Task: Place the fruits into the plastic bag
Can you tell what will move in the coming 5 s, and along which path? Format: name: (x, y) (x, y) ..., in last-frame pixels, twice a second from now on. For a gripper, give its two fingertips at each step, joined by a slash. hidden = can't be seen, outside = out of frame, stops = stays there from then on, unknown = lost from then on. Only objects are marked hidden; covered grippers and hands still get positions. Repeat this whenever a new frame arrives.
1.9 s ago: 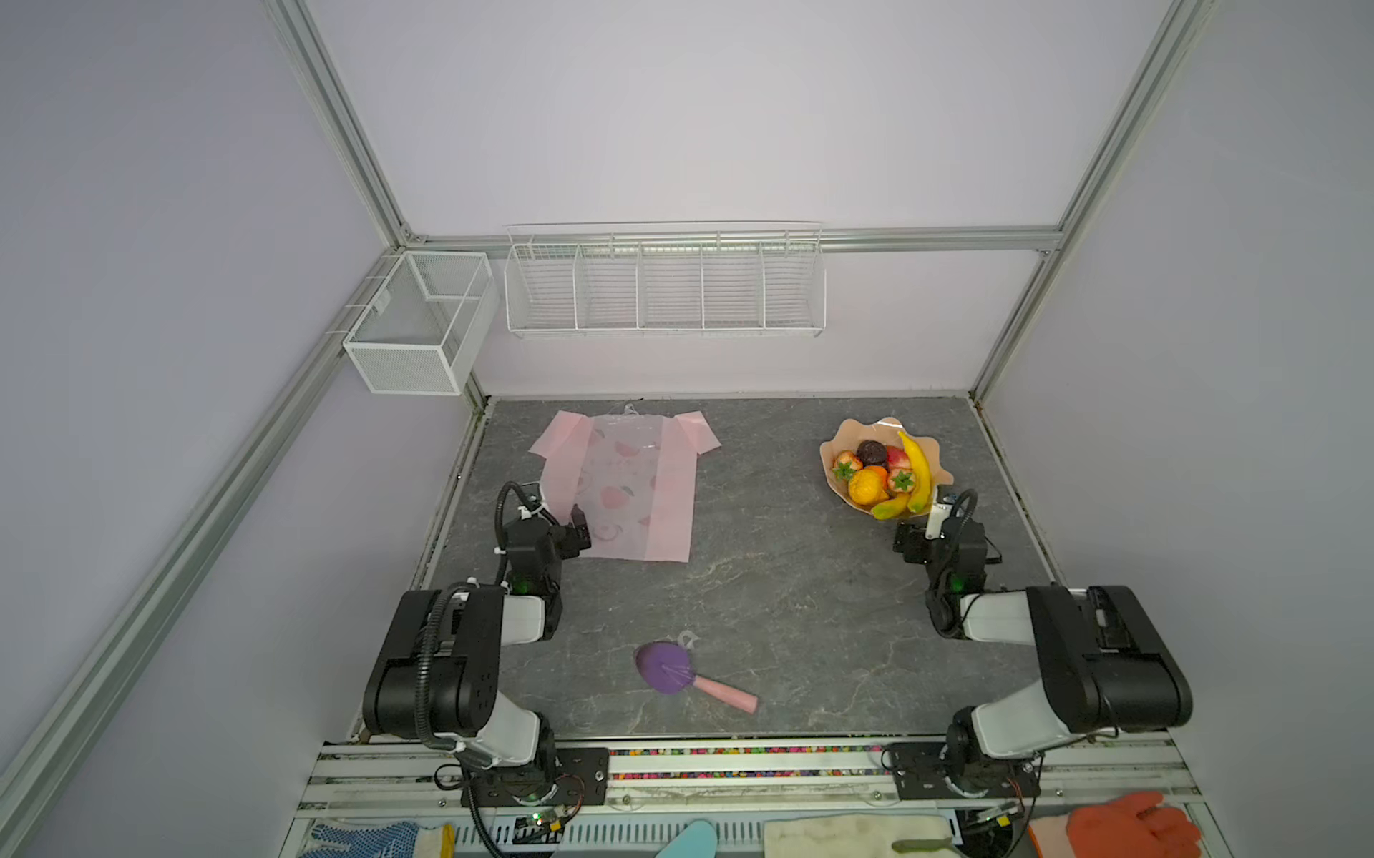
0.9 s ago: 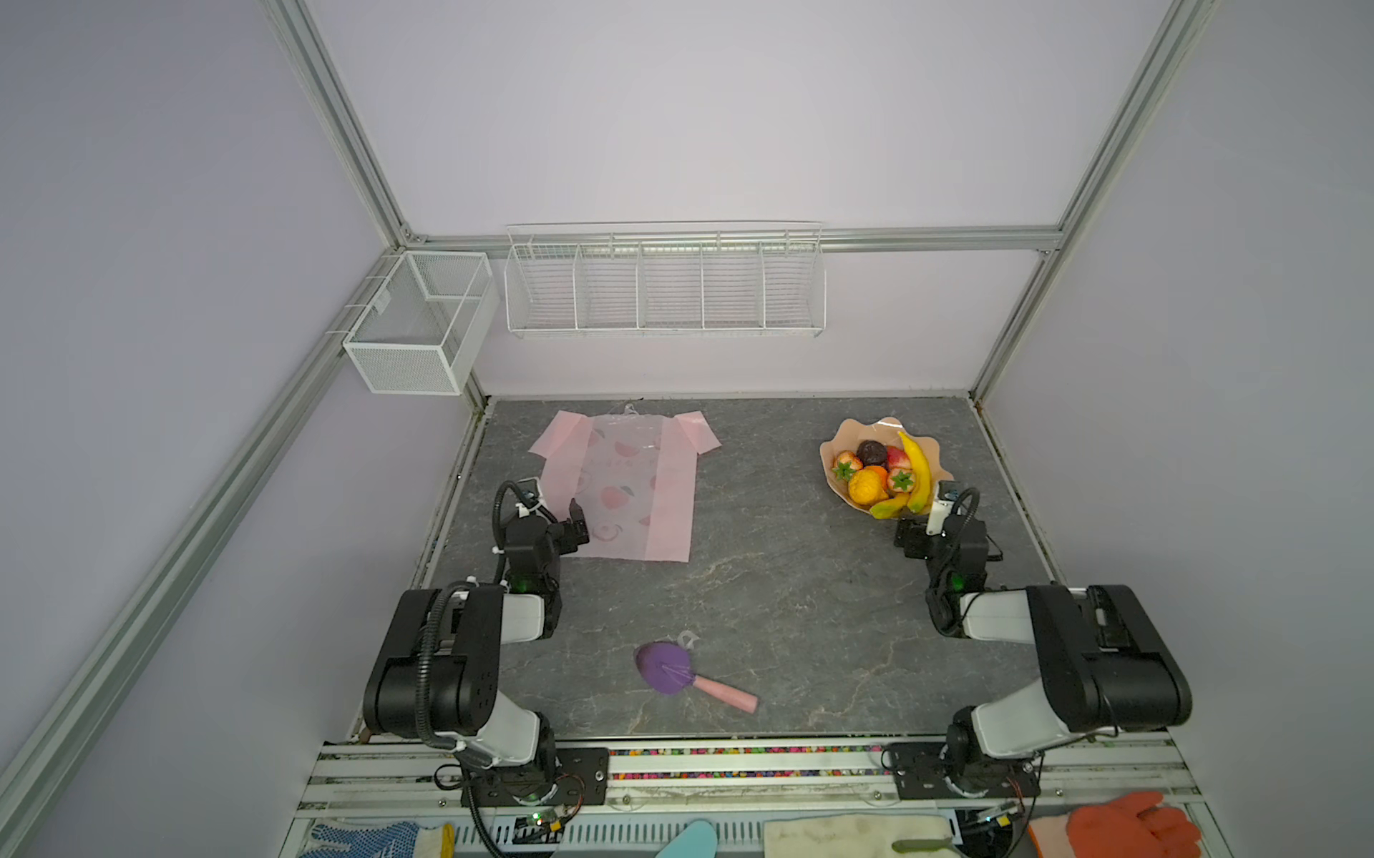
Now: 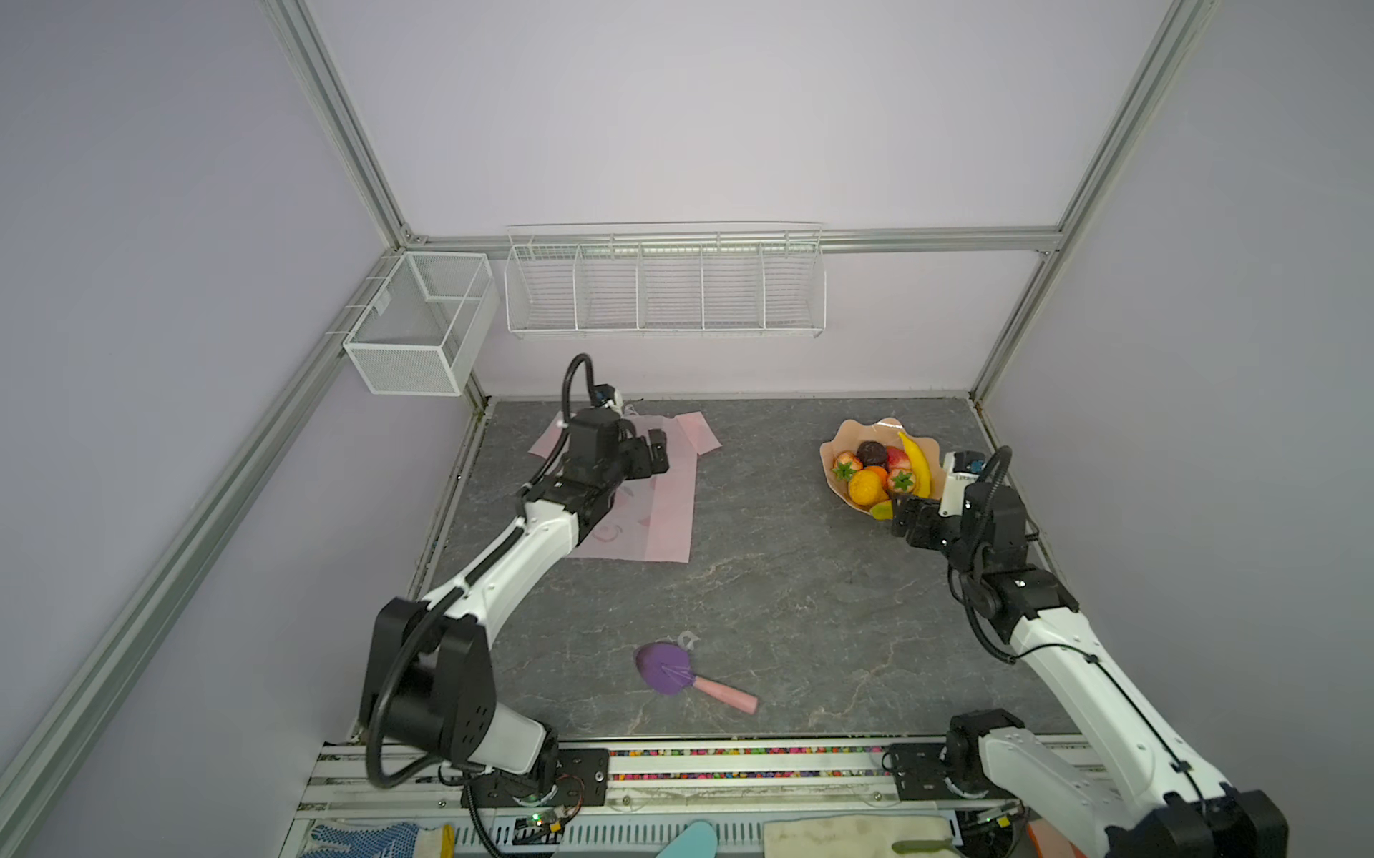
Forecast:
pink plastic bag: (623, 483) (623, 483) (638, 504) (659, 542) (663, 559) (654, 552) (650, 539) (651, 532) (652, 535) (653, 539) (642, 551)
left gripper: (655, 433)/(663, 438) (676, 485)/(685, 489) (681, 528)/(689, 532) (675, 577)/(681, 581) (642, 601)/(647, 601) (598, 604)/(604, 600) (595, 590)/(602, 585) (597, 581)/(603, 576) (598, 570)/(605, 566) (610, 540)/(616, 539) (647, 484)/(654, 493)
right gripper: (895, 504)/(904, 500) (827, 508)/(833, 498) (799, 478)/(805, 468) (757, 487)/(762, 476) (723, 488)/(728, 477) (708, 477)/(713, 467) (697, 458)/(701, 449) (687, 463)/(692, 455) (693, 492)/(696, 485) (699, 511)/(701, 505) (689, 521)/(691, 514)

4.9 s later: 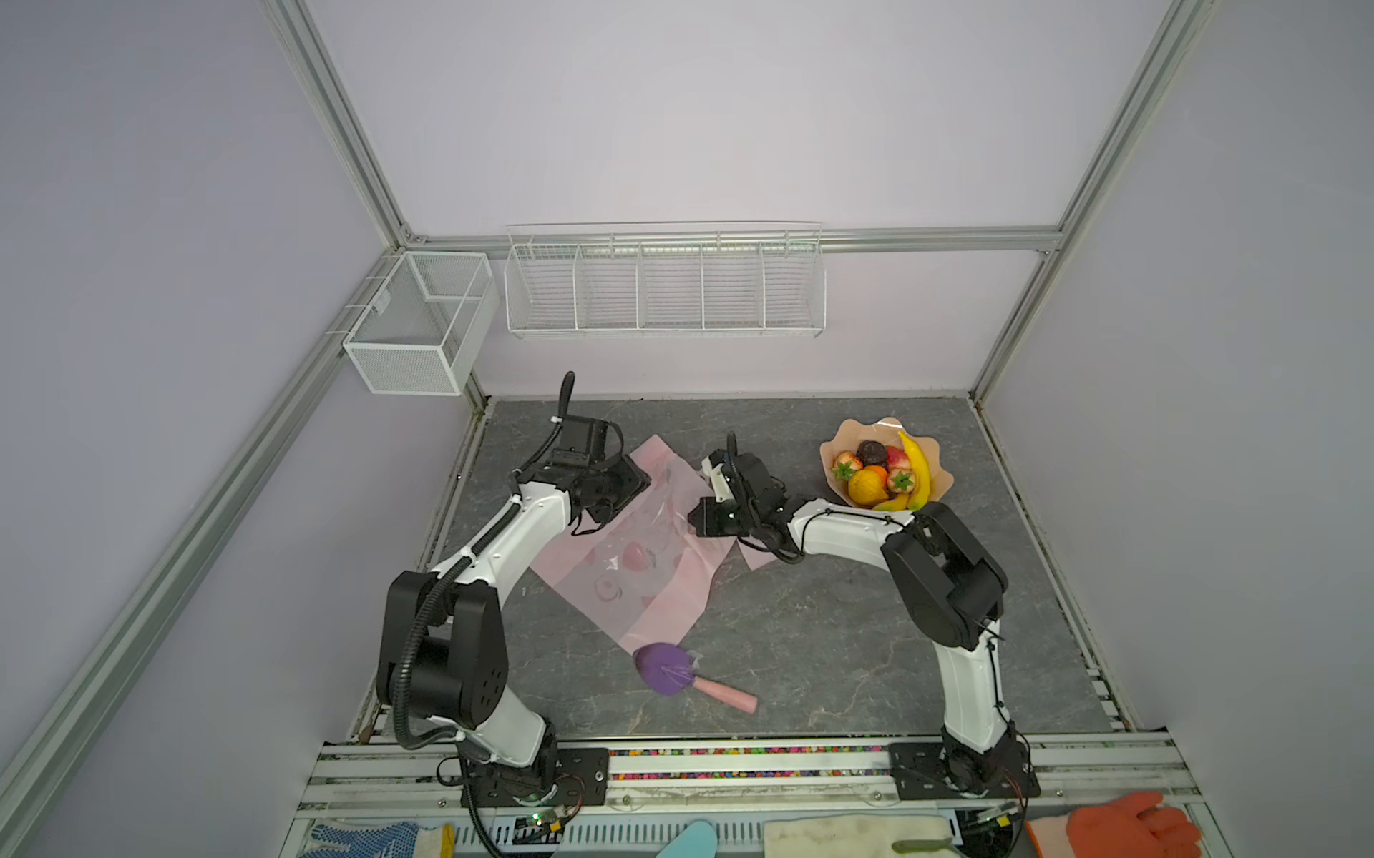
pink plastic bag: (642, 547) (643, 561) (656, 560) (692, 504) (718, 468) (730, 465) (728, 465) (730, 477) (733, 482) stops
left gripper: (640, 478)/(646, 487) (669, 500)/(674, 508) (686, 505)/(689, 513) (707, 468)/(708, 474) (729, 441)/(729, 446) (745, 433)/(745, 438) (747, 433)/(747, 438) stops
right gripper: (689, 519)/(691, 513) (689, 525)/(691, 519) (684, 525)/(686, 512) (762, 435)/(763, 423) (809, 404)/(810, 397) (799, 453)/(801, 446) (788, 463)/(791, 456) (784, 463)/(786, 457) (786, 471)/(788, 464) stops

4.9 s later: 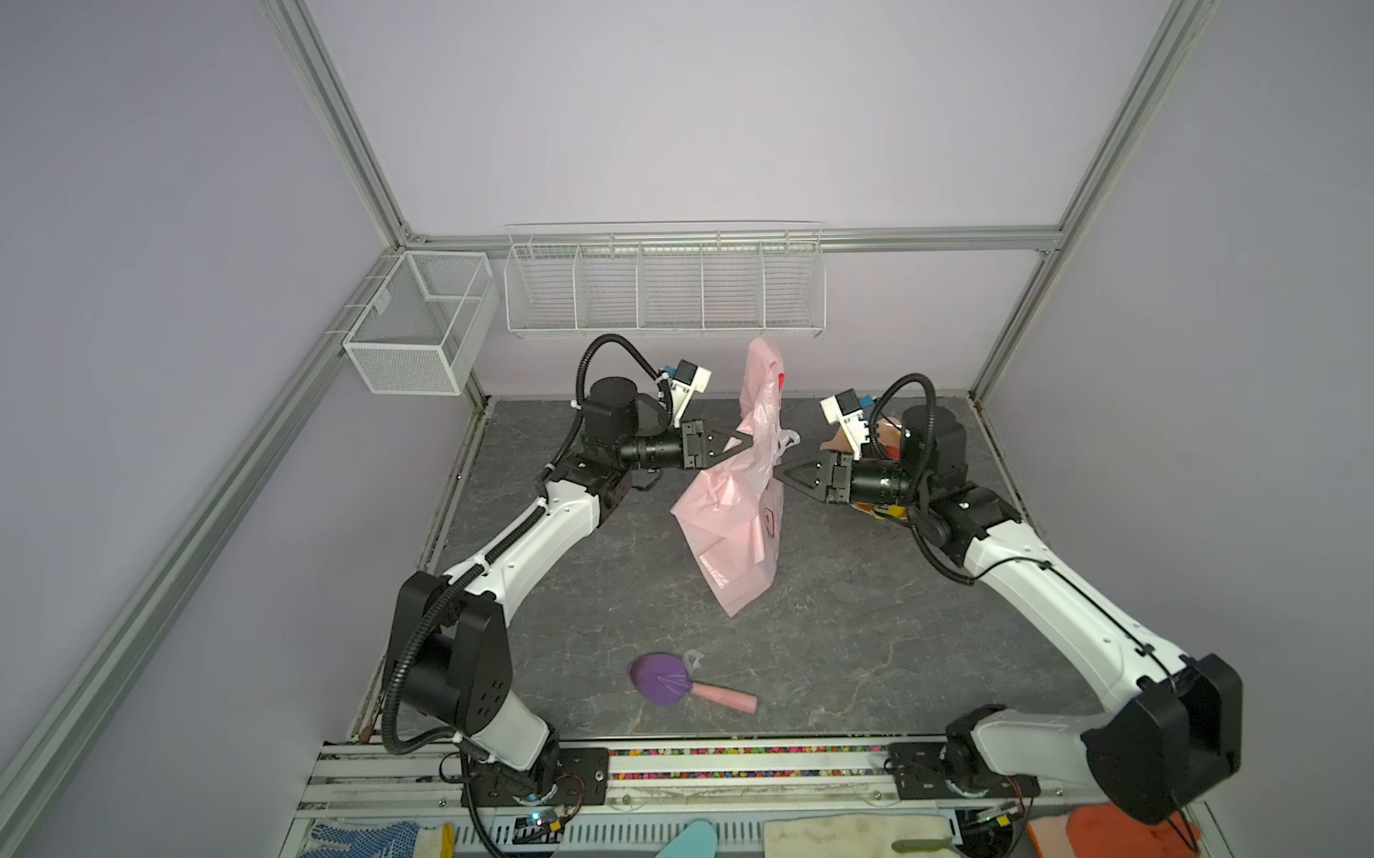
pink plastic bag: (736, 489) (736, 497) (749, 514) (775, 539) (786, 558) (785, 569) (786, 574) (778, 572) (775, 559) (739, 474) (708, 462)
left gripper: (754, 440)/(754, 444) (757, 446)/(757, 450) (767, 453)/(767, 457) (777, 420)/(777, 428) (780, 428)/(779, 437) (783, 445)/(781, 454) (789, 465)/(785, 474) (780, 474)/(776, 481) (754, 464)/(749, 470) (698, 396)/(696, 403) (662, 420)/(662, 427)

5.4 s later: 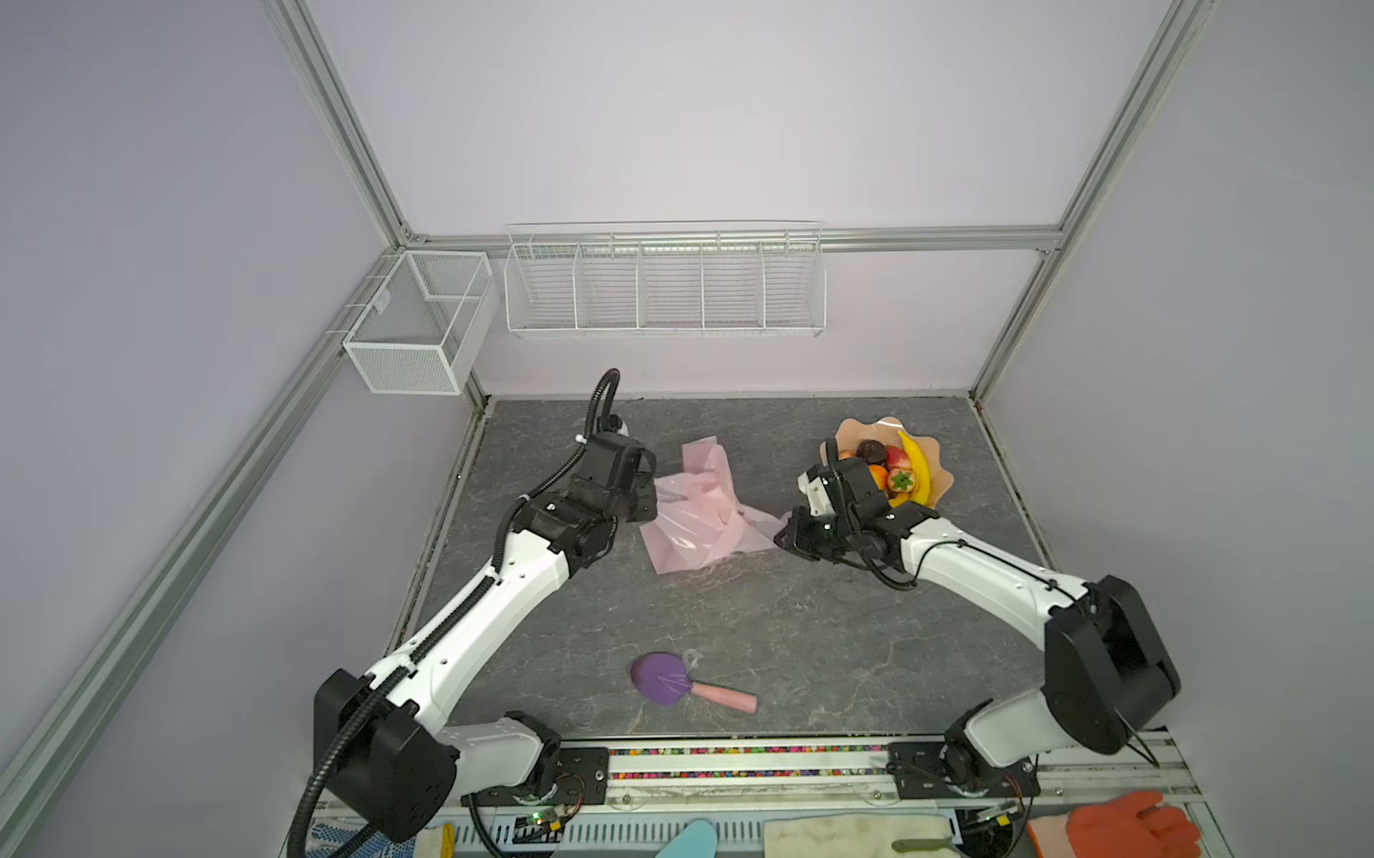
pink plastic bag: (702, 515) (700, 423) (693, 435) (712, 427) (735, 428) (719, 454) (703, 480) (701, 520) (696, 526) (691, 532) (686, 537)
left gripper: (650, 506)/(650, 513) (658, 392)/(658, 398) (638, 384)/(638, 390) (627, 389)/(627, 395) (711, 414)/(709, 421) (735, 427)/(732, 434) (759, 440)/(755, 446) (769, 443)/(765, 449) (739, 448)/(736, 454) (710, 453)/(707, 459) (698, 454)/(696, 460)
right gripper: (775, 541)/(775, 536) (762, 442)/(762, 437) (779, 457)/(779, 453) (813, 460)/(813, 456) (779, 458)/(779, 454) (768, 464)/(768, 459) (757, 470)/(757, 464) (765, 480)/(765, 473) (755, 485)/(755, 480) (746, 491)/(746, 487) (742, 496)/(740, 490)

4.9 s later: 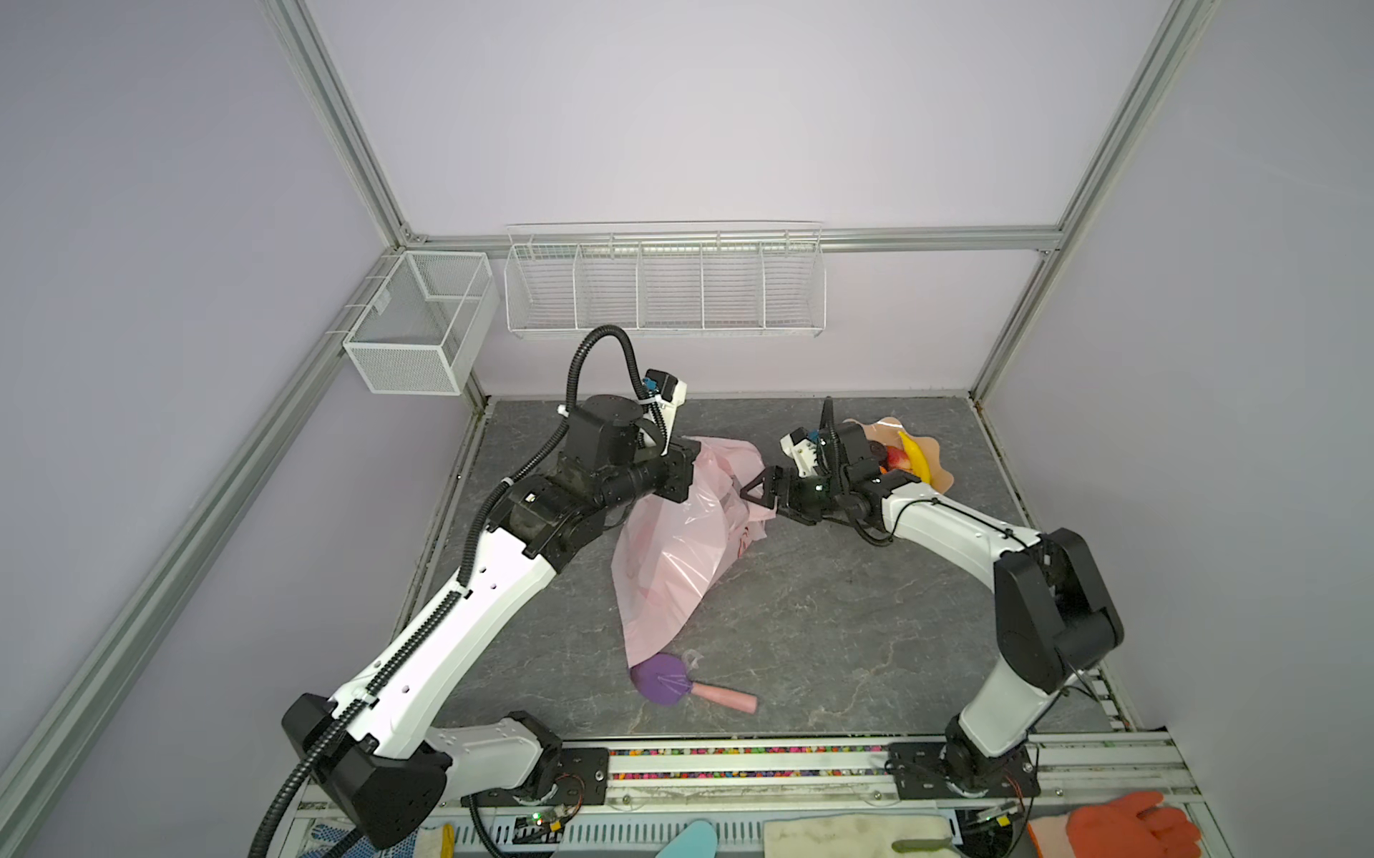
pink plastic bag: (685, 536) (692, 538) (702, 502) (723, 431) (732, 409) (715, 423) (709, 429) (732, 483) (739, 503) stops
left gripper: (700, 455)/(698, 461) (692, 451)/(690, 457) (662, 429)/(660, 436) (620, 388)/(620, 394) (619, 354)/(619, 360) (597, 360)/(599, 367) (627, 345)/(627, 352) (716, 409)/(714, 415) (721, 424)/(719, 430) (721, 431)/(719, 438) (721, 438)/(719, 445)
right gripper: (741, 493)/(741, 489) (746, 507)/(737, 493) (785, 486)/(772, 473) (838, 453)/(834, 445) (851, 443)/(851, 437) (839, 457)/(839, 450) (820, 467)/(817, 459) (803, 473)/(786, 450) (770, 501)/(751, 479) (768, 497)/(751, 473) (765, 492)/(751, 467)

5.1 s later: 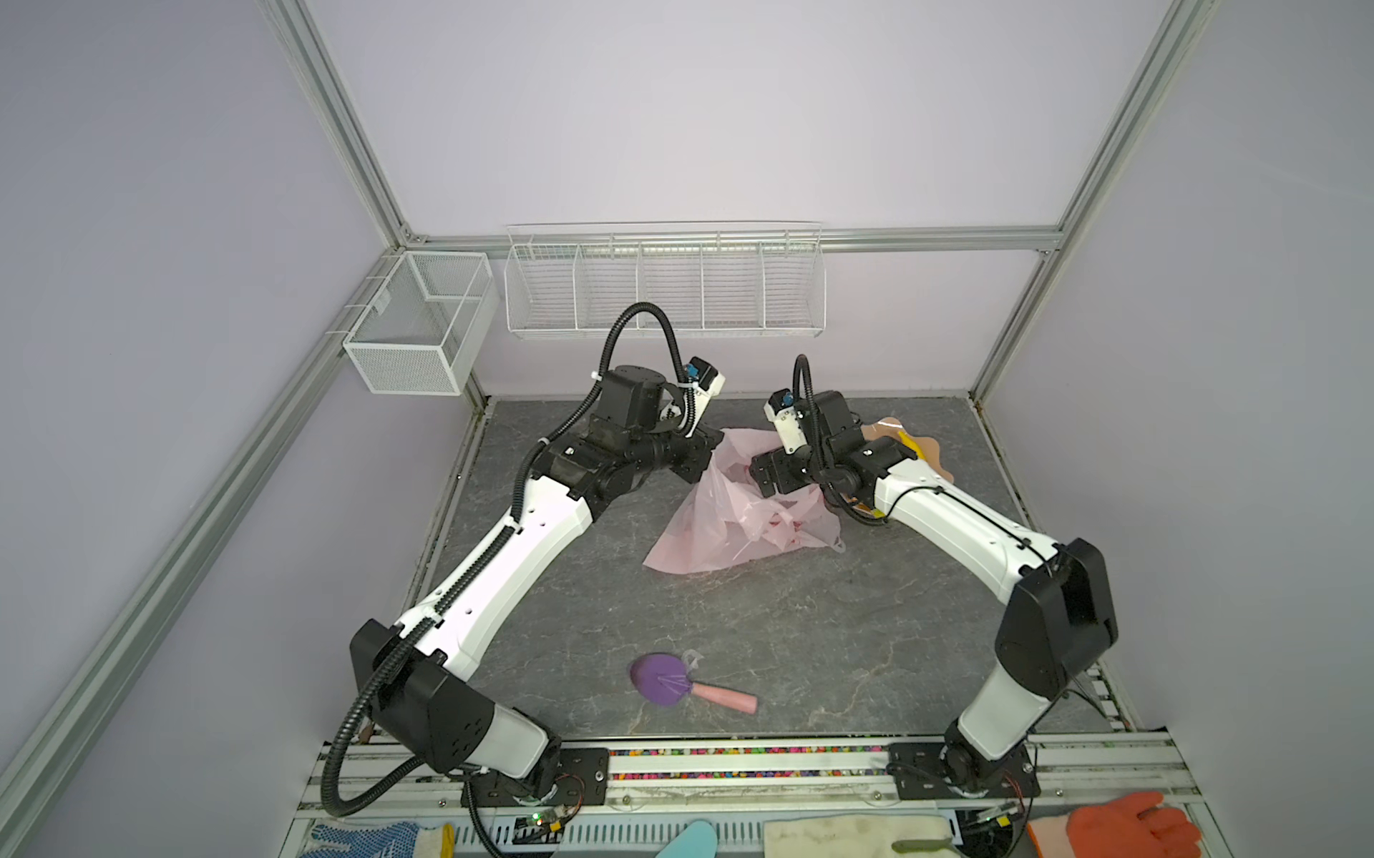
pink plastic bag: (743, 511) (746, 509) (754, 502) (754, 504) (743, 515) (725, 506) (721, 508) (736, 494) (754, 479) (733, 483) (745, 487)
left gripper: (721, 440)/(719, 446) (734, 476)/(733, 486) (760, 526)/(760, 543) (760, 530)/(756, 538) (696, 532)/(691, 538) (660, 507)/(659, 513) (672, 513)/(672, 519) (682, 509)/(682, 515) stops
right gripper: (764, 491)/(751, 465) (772, 477)/(768, 463) (775, 468)/(775, 459) (771, 470)/(771, 461) (779, 463)/(779, 457) (781, 449)/(781, 443) (751, 431)/(751, 425) (778, 425)/(778, 419) (805, 423)/(806, 416) (778, 439)/(780, 433) (807, 438)/(807, 433)

